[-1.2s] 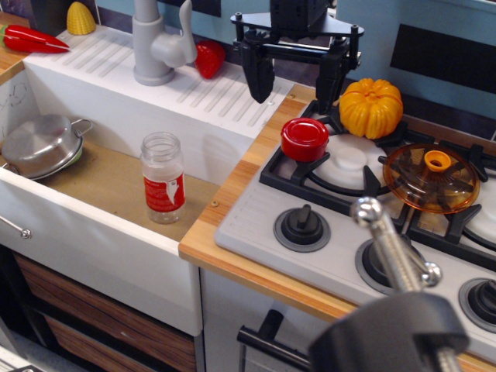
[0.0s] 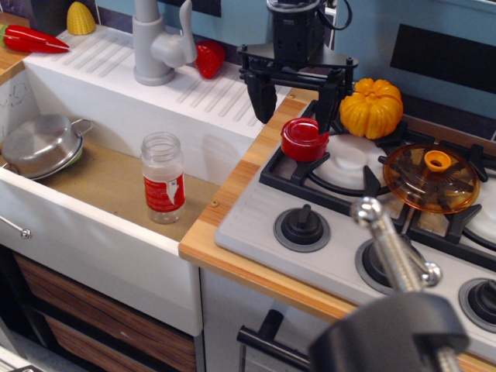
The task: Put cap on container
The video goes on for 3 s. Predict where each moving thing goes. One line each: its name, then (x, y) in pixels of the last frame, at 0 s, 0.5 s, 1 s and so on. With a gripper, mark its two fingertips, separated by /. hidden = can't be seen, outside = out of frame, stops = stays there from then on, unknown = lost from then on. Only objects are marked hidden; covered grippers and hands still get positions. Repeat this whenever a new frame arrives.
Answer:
red cap: (305, 139) (302, 142) (299, 144) (279, 124) (238, 105) (186, 112) (171, 125)
black gripper: (264, 123)/(323, 134) (267, 133)/(323, 143) (269, 142)/(323, 152) (253, 125)/(305, 134) (213, 104)/(262, 117) (166, 109)/(208, 128) (154, 120)/(191, 143)

